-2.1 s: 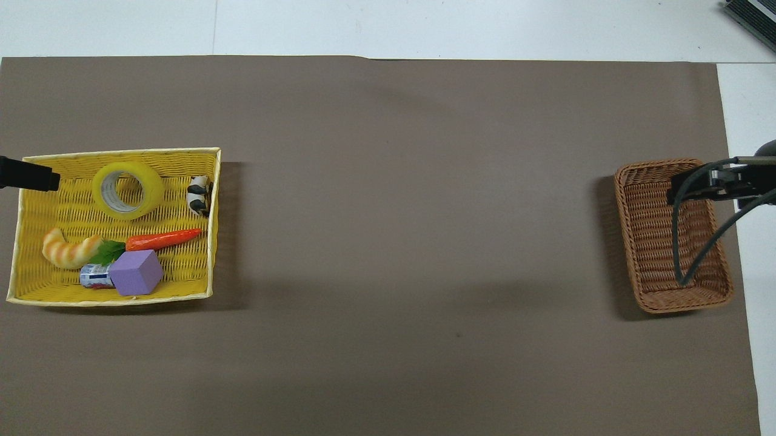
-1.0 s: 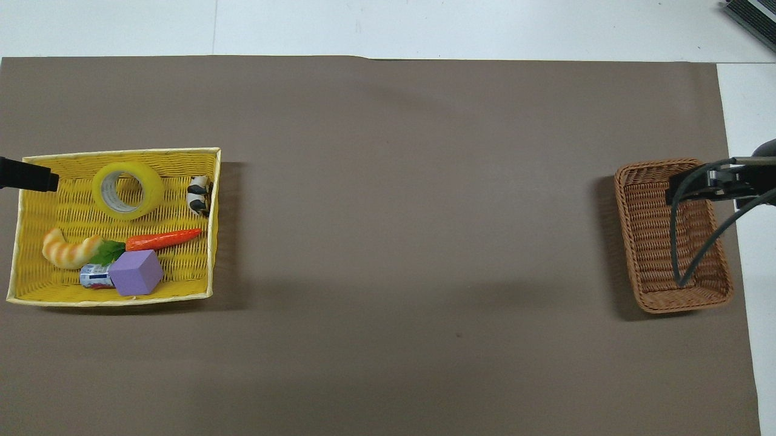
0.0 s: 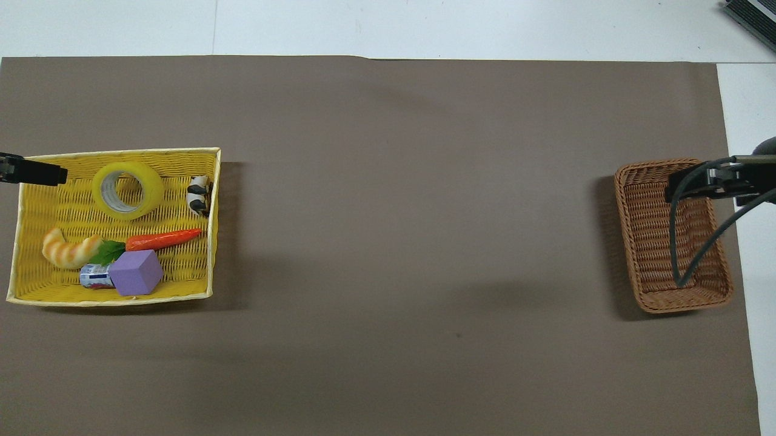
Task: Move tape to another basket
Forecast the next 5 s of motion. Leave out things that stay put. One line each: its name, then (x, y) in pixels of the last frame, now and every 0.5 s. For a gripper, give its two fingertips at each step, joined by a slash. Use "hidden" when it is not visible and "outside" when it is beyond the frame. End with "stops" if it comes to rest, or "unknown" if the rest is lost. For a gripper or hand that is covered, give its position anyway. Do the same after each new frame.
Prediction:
yellow tape roll: (127, 190) (127, 190) (127, 190) (127, 190) (131, 181) (162, 170) (252, 175) (339, 193) (398, 212) (424, 222) (437, 224)
robot's left gripper: (57, 174)/outside (100, 186)/(46, 175) (116, 189)/(68, 179) (122, 186)/(83, 179) (107, 173)/(95, 171) (133, 164)/(122, 162) (241, 174)/(230, 175) (323, 195)/(312, 196) (383, 217)/(372, 219) (417, 228)/(406, 232) (424, 226)/(413, 230)
robot's right gripper: (739, 198)/(672, 195) (738, 198)/(671, 195) (737, 199)/(671, 196) (736, 200)/(670, 197) (736, 200)/(670, 197) (713, 204)/(653, 198) (650, 207)/(608, 202) (566, 212)/(527, 211) (503, 222)/(460, 221) (480, 222)/(437, 220) (468, 220)/(449, 219)

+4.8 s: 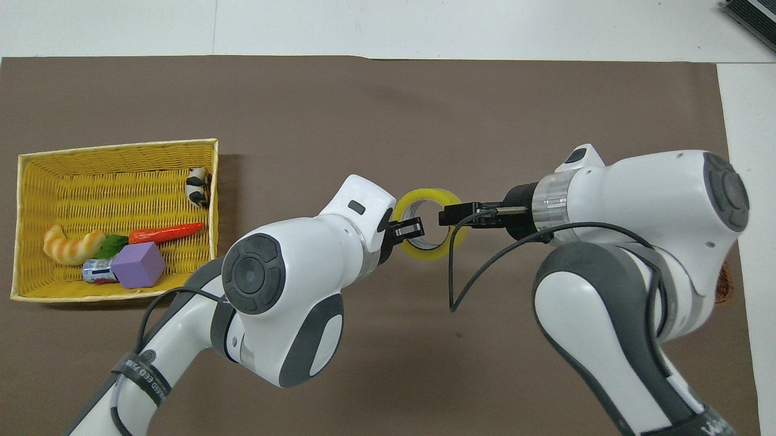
yellow tape roll: (429, 224) (446, 224) (452, 225) (477, 231) (519, 230) (596, 225) (676, 230) (684, 246) (689, 256) (680, 257) (687, 262)
robot's left gripper: (423, 228)/(412, 232) (426, 226)/(414, 230) (436, 217)/(393, 230) (400, 191)/(354, 208) (310, 170)/(262, 177) (196, 138)/(140, 131) (129, 149)/(65, 137) (91, 184)/(20, 171) (89, 194)/(19, 182) stops
robot's right gripper: (475, 221)/(441, 219) (462, 221)/(457, 221) (466, 226)/(466, 226) (495, 238)/(495, 238) (563, 228)/(563, 228) (631, 223)/(631, 223) (688, 232)/(688, 232) (701, 250)/(701, 250) (705, 257)/(688, 256) (734, 259)/(685, 257) (737, 256)/(688, 254)

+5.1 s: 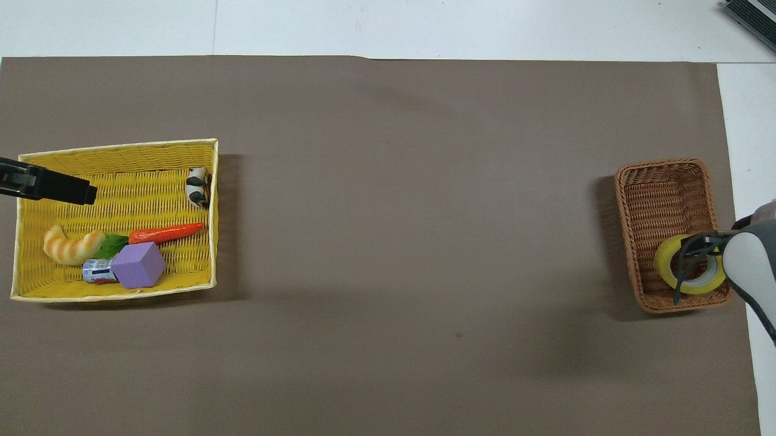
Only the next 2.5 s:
robot's right gripper: (736, 255)/(687, 253) (722, 209)/(669, 206) (677, 172)/(620, 169) (719, 177)/(655, 174) (746, 195)/(677, 195) (748, 213)/(679, 214)

